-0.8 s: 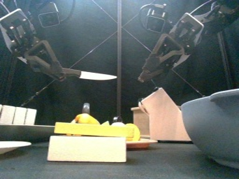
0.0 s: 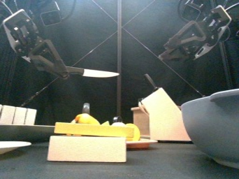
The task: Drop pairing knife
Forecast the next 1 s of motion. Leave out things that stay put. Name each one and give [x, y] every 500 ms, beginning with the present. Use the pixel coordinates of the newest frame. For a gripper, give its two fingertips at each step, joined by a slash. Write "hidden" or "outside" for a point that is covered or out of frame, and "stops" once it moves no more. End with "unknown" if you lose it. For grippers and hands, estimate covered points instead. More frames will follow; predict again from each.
white-bladed paring knife: [90, 72] [81, 87] [59, 104]
left gripper: [68, 76]/[65, 78] [64, 88]/[60, 90] [43, 103]/[39, 105]

